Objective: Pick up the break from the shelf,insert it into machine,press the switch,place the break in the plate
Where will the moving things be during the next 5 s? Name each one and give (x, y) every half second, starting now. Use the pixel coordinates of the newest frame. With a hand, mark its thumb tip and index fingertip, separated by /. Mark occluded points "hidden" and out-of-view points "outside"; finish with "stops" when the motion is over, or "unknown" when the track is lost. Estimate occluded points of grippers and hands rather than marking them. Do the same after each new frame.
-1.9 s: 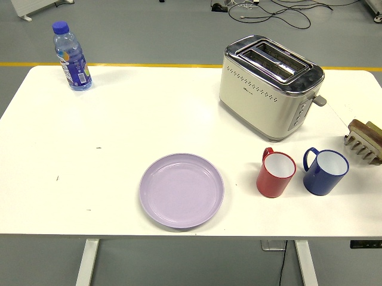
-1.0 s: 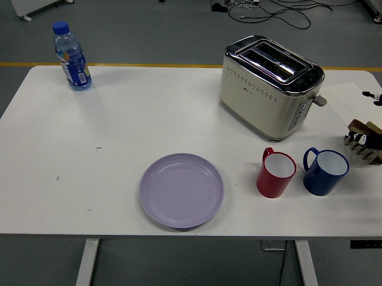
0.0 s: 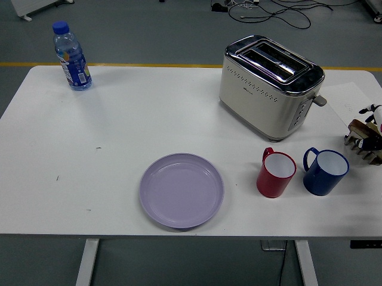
slice of bread: (368, 142) (368, 139) (369, 125) (381, 80) (353, 32) (321, 17) (286, 33) (282, 45) (279, 51) (275, 57) (270, 66)
robot hand: (350, 138)/(359, 113) (361, 130)/(360, 117) (370, 113)/(369, 102) outside (359, 0)/(356, 0) (335, 0)/(331, 0) (293, 18)/(287, 10) (288, 28)/(282, 18) (284, 36)/(280, 26) (281, 42)/(284, 8) (284, 34)/(289, 0)

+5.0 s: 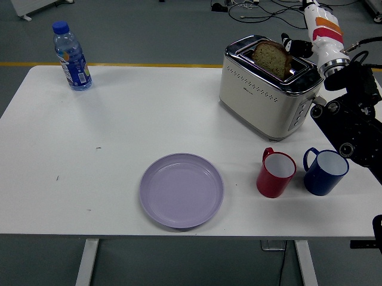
robot hand: (284, 34)/(289, 0) (310, 10)/(326, 0) outside outside (378, 75)/(367, 70) (357, 94)/(346, 89) (341, 99)/(331, 97) (332, 101)/(321, 100) (328, 103)/(318, 102) (331, 103)/(320, 103) (330, 105)/(319, 105)

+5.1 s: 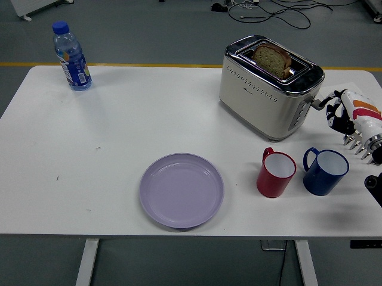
slice of bread: (270, 69) (269, 74) (269, 72) (270, 68) (270, 68) (270, 68) (270, 68) (269, 68) (268, 69) (269, 68) (273, 58)
robot hand: (329, 105)/(319, 106) (329, 110)/(318, 111) (335, 107)/(324, 107) (374, 71)/(364, 65) (330, 50)/(345, 13) (284, 47)/(291, 15) (265, 54)/(267, 28) (263, 59)/(264, 38) (259, 58)/(259, 44) (261, 53)/(261, 42) (268, 40)/(265, 30)

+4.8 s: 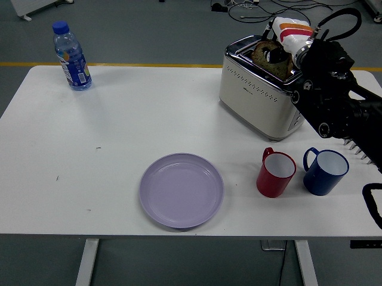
slice of bread: (270, 65) (278, 48) (281, 17) (264, 16) (230, 71) (204, 125) (190, 164) (182, 178) (180, 183) (178, 189) (178, 193)
robot hand: (264, 49)/(262, 39) (274, 25)/(270, 16) (281, 0)/(277, 0) (263, 0)/(259, 0) (227, 46)/(222, 40) (199, 95)/(194, 86) (186, 134)/(182, 127) (180, 149)/(177, 141) (180, 154)/(176, 147) (177, 161)/(172, 154) (175, 163)/(167, 148)

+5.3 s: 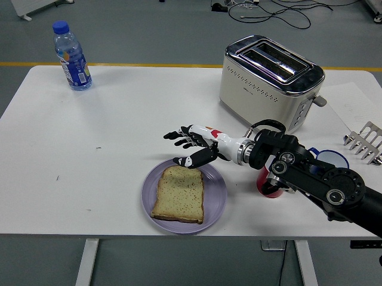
robot hand: (174, 160)/(164, 137) (155, 107)/(143, 73) (248, 0)/(245, 0) outside outside outside outside outside outside outside outside

